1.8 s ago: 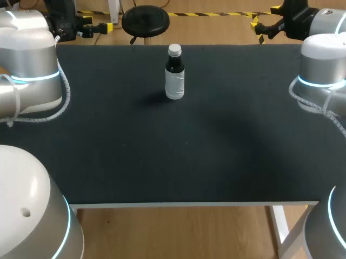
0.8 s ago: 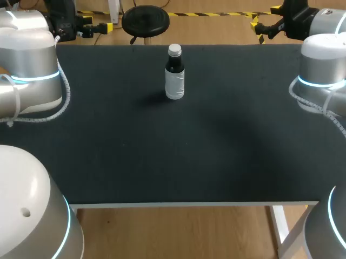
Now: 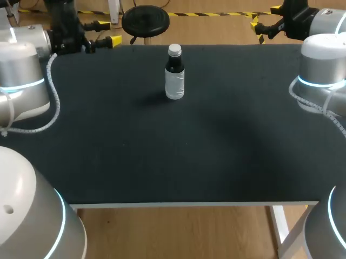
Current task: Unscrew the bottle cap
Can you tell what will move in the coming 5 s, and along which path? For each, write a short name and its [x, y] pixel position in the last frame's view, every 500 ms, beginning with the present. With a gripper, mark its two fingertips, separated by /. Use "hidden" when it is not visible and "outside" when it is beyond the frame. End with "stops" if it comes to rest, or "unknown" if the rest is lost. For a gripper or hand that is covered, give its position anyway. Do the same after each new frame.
robot's left gripper: [111, 25]/[121, 36] [115, 31]/[121, 43] [114, 31]/[121, 43] [130, 38]/[135, 54] [144, 44]/[146, 61] [155, 48]/[156, 64] [165, 48]/[164, 64] [173, 49]/[171, 64] [178, 50]/[175, 65] [180, 50]/[177, 65] [181, 51]/[179, 63]

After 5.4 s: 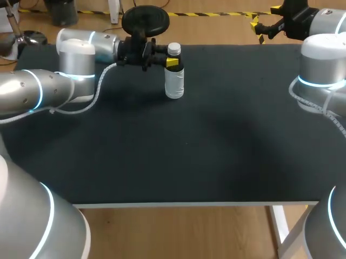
robot's right gripper: [250, 25]/[268, 11] [250, 25]/[268, 11] [250, 25]/[268, 11] [250, 25]/[268, 11] [248, 25]/[265, 11] [234, 28]/[247, 13] [210, 36]/[222, 22] [208, 36]/[220, 22] [200, 36]/[212, 22] [178, 39]/[191, 24] [165, 44]/[179, 30]

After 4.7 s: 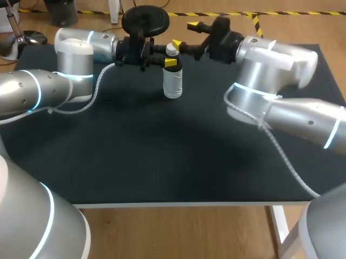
robot's right gripper: [172, 41]/[185, 26] [164, 47]/[178, 33] [162, 51]/[177, 38] [161, 51]/[175, 39] [160, 51]/[173, 39] [163, 47]/[169, 42] [163, 48]/[169, 43] [165, 47]/[168, 41] [164, 49]/[164, 43] [167, 50]/[163, 45] [169, 48]/[164, 42]

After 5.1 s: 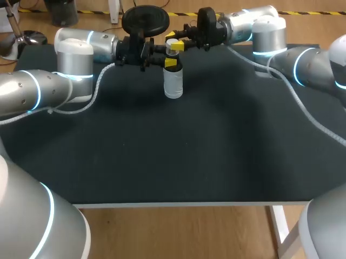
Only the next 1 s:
white bottle cap: [172, 44] [192, 51] [212, 57]
robot's right gripper: [169, 46]/[165, 40] [184, 37]/[179, 31] [212, 54]/[207, 47]

